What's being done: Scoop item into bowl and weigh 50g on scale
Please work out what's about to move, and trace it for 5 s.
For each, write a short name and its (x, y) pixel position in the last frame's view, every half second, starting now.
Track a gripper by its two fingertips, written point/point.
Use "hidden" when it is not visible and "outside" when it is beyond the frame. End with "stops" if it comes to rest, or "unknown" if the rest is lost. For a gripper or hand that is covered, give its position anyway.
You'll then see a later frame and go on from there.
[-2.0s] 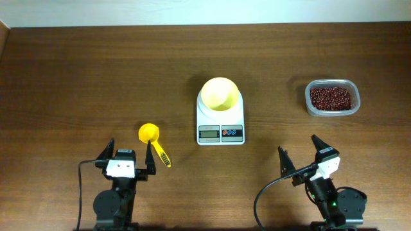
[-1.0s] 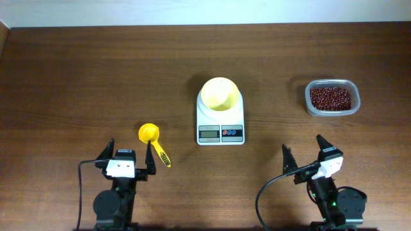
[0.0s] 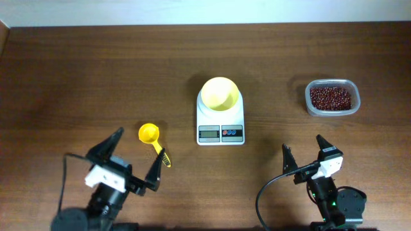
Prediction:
yellow measuring scoop: (153, 142) (153, 142) (153, 142) (153, 142) (155, 141) (159, 133) (160, 130) (160, 127) (158, 123) (158, 119) (158, 118)
robot's left gripper: (124, 129)/(163, 148) (124, 153)/(157, 147) (138, 164)/(167, 153) (149, 162)/(172, 151) (157, 154)/(177, 144) (162, 147)/(180, 137) (171, 143)/(174, 141) (156, 150)/(177, 138) (143, 133)/(163, 125) (161, 142)/(186, 131) (165, 138)/(185, 121)

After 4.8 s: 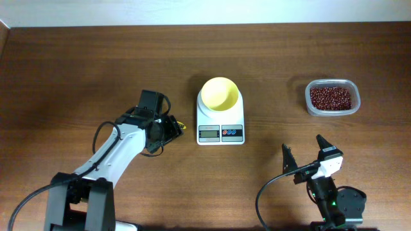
yellow measuring scoop: (158, 119) (158, 118) (160, 115) (155, 122) (195, 115) (217, 112) (227, 112) (225, 83) (224, 53) (239, 44) (248, 52)
robot's left gripper: (161, 143)/(179, 131) (171, 129)/(189, 109) (170, 122)/(174, 116) (168, 127)/(168, 127) (202, 125)/(202, 125) (218, 134)/(218, 134) (224, 134)/(224, 134) (232, 114)/(232, 114) (239, 89)/(239, 89) (254, 66)/(254, 66) (267, 75)/(267, 75)
robot's right gripper: (285, 145)/(317, 136) (285, 145)/(317, 136) (285, 145)/(317, 136) (285, 145)/(317, 136) (285, 145)/(317, 136) (285, 145)/(317, 136) (276, 151)/(303, 137) (278, 153)/(293, 137) (271, 116)/(278, 113) (293, 83)/(279, 91) (279, 78)/(273, 82)

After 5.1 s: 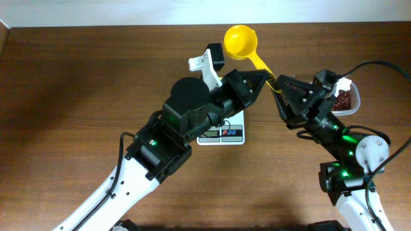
yellow measuring scoop: (249, 53) (250, 55) (250, 54) (249, 58) (248, 77) (292, 110) (319, 130) (323, 129) (334, 109) (353, 82) (357, 84)
robot's left gripper: (266, 74)/(266, 74) (269, 76)/(269, 76) (269, 76)/(269, 76) (257, 90)/(275, 79) (214, 126)/(248, 133) (199, 130)/(234, 137) (196, 135)/(231, 142) (187, 133)/(223, 139) (202, 134)/(202, 134) (236, 116)/(236, 116) (234, 125)/(234, 125)
robot's right gripper: (279, 78)/(273, 82) (278, 79)/(274, 82) (276, 82)/(272, 84) (269, 85)/(269, 85) (267, 99)/(267, 99) (315, 125)/(315, 125) (326, 144)/(326, 144) (333, 133)/(333, 133) (336, 117)/(336, 117) (371, 96)/(371, 96) (365, 94)/(365, 94)

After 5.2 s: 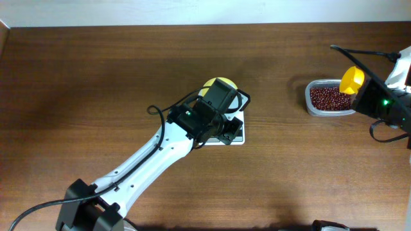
yellow measuring scoop: (355, 84) (354, 84) (357, 84) (361, 83) (364, 83) (364, 83) (364, 83) (364, 83) (357, 93) (346, 98) (346, 93)
robot's left gripper: (233, 125)/(233, 125) (231, 131)/(231, 131) (223, 129)/(223, 129) (228, 132)/(228, 132) (227, 131)/(227, 131) (226, 131)/(226, 131) (226, 132)/(226, 132) (223, 136)/(223, 136) (140, 106)/(151, 107) (116, 106)/(152, 106) (116, 106)/(152, 106)
robot's right gripper: (362, 94)/(362, 94) (361, 94)/(361, 94) (370, 92)/(370, 92) (370, 92)/(370, 92) (370, 92)/(370, 92) (370, 92)/(370, 92) (369, 93)/(370, 93) (369, 93)/(370, 93) (364, 102)/(364, 102) (354, 106)/(354, 106) (355, 102)/(355, 102)

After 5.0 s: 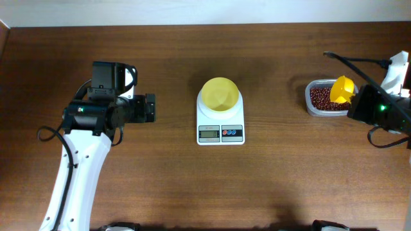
yellow measuring scoop: (346, 93) (348, 86) (346, 79) (336, 84) (333, 86) (338, 88) (340, 90) (339, 91) (336, 96) (334, 100) (334, 102)
robot's right gripper: (355, 102)/(355, 102) (356, 97)/(356, 97) (355, 87)/(356, 87) (347, 96)/(348, 96) (342, 91)/(342, 91) (355, 96)/(355, 96) (351, 92)/(351, 92) (349, 91)/(349, 91) (348, 101)/(349, 101) (343, 101)/(343, 101) (347, 108)/(347, 108)

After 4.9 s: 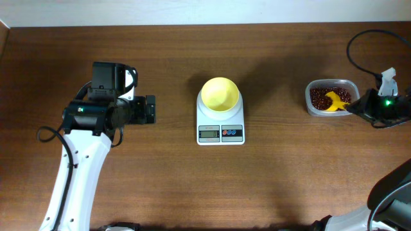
yellow measuring scoop: (335, 102) (331, 101) (335, 100) (350, 96) (294, 88) (258, 85) (233, 83) (227, 88) (222, 101) (227, 88) (231, 95)
portion of red beans: (326, 101) (322, 99) (328, 98) (341, 92) (283, 84) (249, 84) (224, 86) (220, 91) (215, 103) (218, 94) (222, 99)
robot's right gripper: (348, 108)/(348, 109) (343, 108)/(343, 108) (354, 108)/(354, 108) (374, 112)/(374, 112) (325, 96)/(325, 96) (265, 92)/(265, 92) (250, 87)/(250, 87) (241, 93)/(241, 93) (236, 103)/(236, 103) (242, 90)/(242, 90) (246, 96)/(246, 96)

